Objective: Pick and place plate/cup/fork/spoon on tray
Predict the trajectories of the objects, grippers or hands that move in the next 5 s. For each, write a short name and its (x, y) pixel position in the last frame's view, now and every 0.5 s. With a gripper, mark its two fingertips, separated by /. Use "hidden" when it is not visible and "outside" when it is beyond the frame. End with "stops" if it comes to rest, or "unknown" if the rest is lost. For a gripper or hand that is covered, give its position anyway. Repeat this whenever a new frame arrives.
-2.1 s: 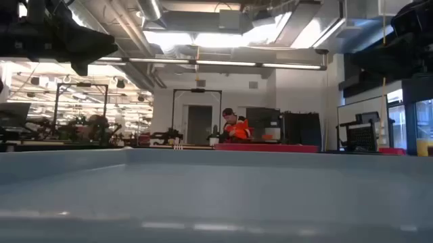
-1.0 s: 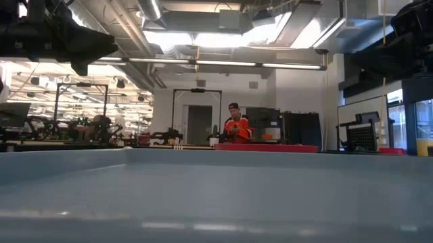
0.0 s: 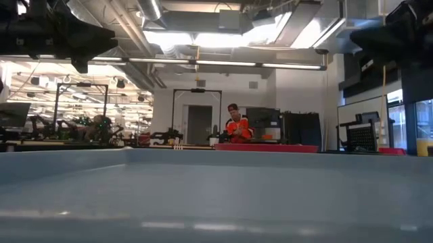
red plate: (266, 150) (266, 150) (266, 150) (266, 150) (266, 150) (266, 150) (266, 150) (266, 150) (266, 150) (266, 149) (269, 135)
robot's right gripper: (353, 43)/(352, 44) (361, 10)/(359, 11) outside (308, 46)/(309, 46) (291, 87)/(291, 88) (283, 121)/(282, 122) (273, 118)/(273, 119) (274, 134)/(275, 136) (276, 160)/(274, 158) (271, 166)/(271, 165) (260, 139)/(260, 139)

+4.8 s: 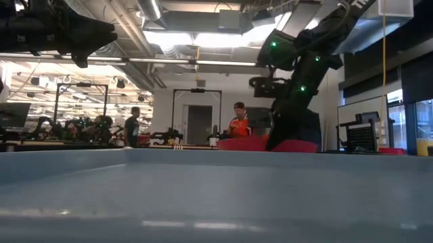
red plate: (267, 146) (271, 117) (286, 67) (310, 73) (327, 88) (327, 115) (326, 141) (326, 163) stops
robot's right gripper: (264, 157)/(264, 157) (277, 104)/(277, 104) (309, 47)/(309, 47) (338, 54)/(337, 55) (390, 73)/(387, 74) (413, 136)/(392, 143) (370, 113)/(345, 127) (217, 15)/(225, 43) (212, 16)/(213, 24) (218, 6)/(218, 10) (221, 1)/(221, 7)

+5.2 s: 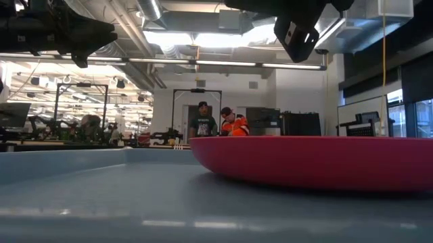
robot's right gripper: (222, 3)/(222, 9) (222, 2)/(221, 9) outside/(220, 22) outside/(222, 17) (218, 27)/(219, 28) (189, 83)/(189, 83) (180, 62)/(180, 62) (174, 125)/(175, 125) (170, 130)/(170, 130) (169, 144)/(171, 145) (162, 139)/(164, 140)

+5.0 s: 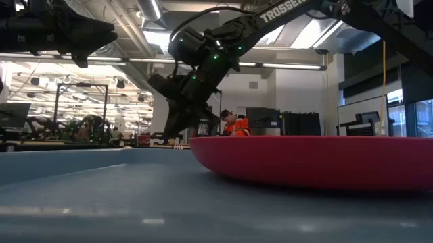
robot's right gripper: (162, 139)/(164, 140) (167, 141)/(174, 144) (169, 149)/(177, 152) (168, 159)/(177, 162) (169, 159)/(177, 162) (167, 158)/(175, 161) (166, 164)/(175, 167) (175, 169)/(182, 171) (183, 173)/(186, 174) (182, 166)/(184, 166) (184, 160)/(185, 160)

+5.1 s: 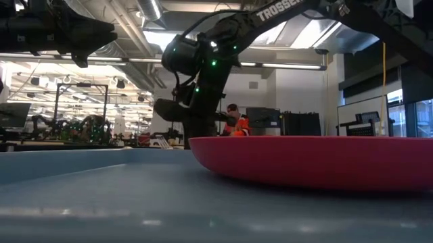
metal fork: (185, 146) (207, 129) (254, 90) (332, 76) (369, 83) (397, 95) (427, 111) (430, 124) hidden hidden hidden
robot's right gripper: (184, 156)/(186, 156) (204, 135)/(206, 135) (249, 93)/(251, 93) (321, 87)/(324, 87) (386, 98)/(391, 100) (383, 103)/(389, 105) outside outside outside outside outside

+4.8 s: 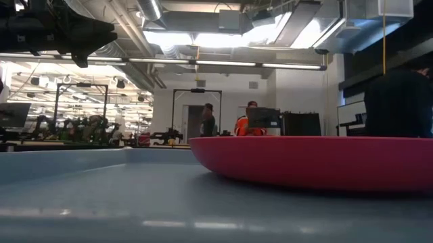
robot's right gripper: outside outside (253, 26)/(265, 34) (153, 75)/(163, 82) (188, 48)/(197, 51) (255, 44)/(263, 46) (297, 78)/(294, 88) (363, 66)/(350, 73) (364, 94)/(353, 98) (389, 73)/(375, 80) (389, 65)/(375, 72)

